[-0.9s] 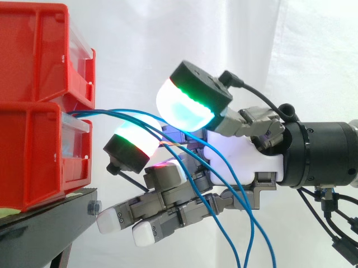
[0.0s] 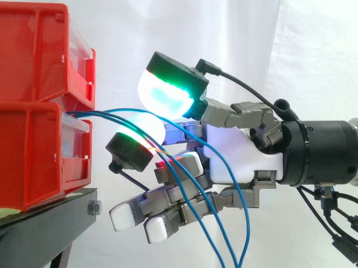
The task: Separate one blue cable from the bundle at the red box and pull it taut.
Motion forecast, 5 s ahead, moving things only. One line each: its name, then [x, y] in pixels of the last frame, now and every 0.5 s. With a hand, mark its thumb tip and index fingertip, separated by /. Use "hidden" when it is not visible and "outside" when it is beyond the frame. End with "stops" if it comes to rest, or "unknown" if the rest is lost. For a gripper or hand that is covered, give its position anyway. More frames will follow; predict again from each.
blue cable: [197, 138] [194, 139] [196, 138] [202, 138] [207, 137] [219, 123] [218, 120] [215, 126] [207, 139] [203, 143] [203, 141]
five-fingered robot hand: [153, 103]/[150, 125] [154, 103]/[148, 125] [149, 96]/[145, 124] [155, 100]/[152, 123] [161, 104]/[159, 121] [200, 105]/[196, 121] [201, 103]/[194, 118] [206, 112]/[197, 127] [217, 134]/[207, 149] [220, 141]/[209, 156] [216, 137]/[206, 156]

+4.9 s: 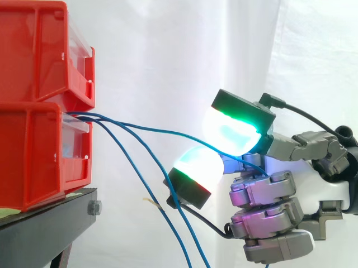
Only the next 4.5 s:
blue cable: [202, 143] [204, 133] [204, 131] [203, 136] [203, 133] [205, 131] [206, 133] stops
five-fingered robot hand: [216, 139]/[206, 156] [215, 127]/[206, 158] [208, 126]/[199, 151] [208, 132]/[199, 149] [209, 131]/[200, 143] [210, 129]/[203, 141] [211, 130]/[205, 143] stops

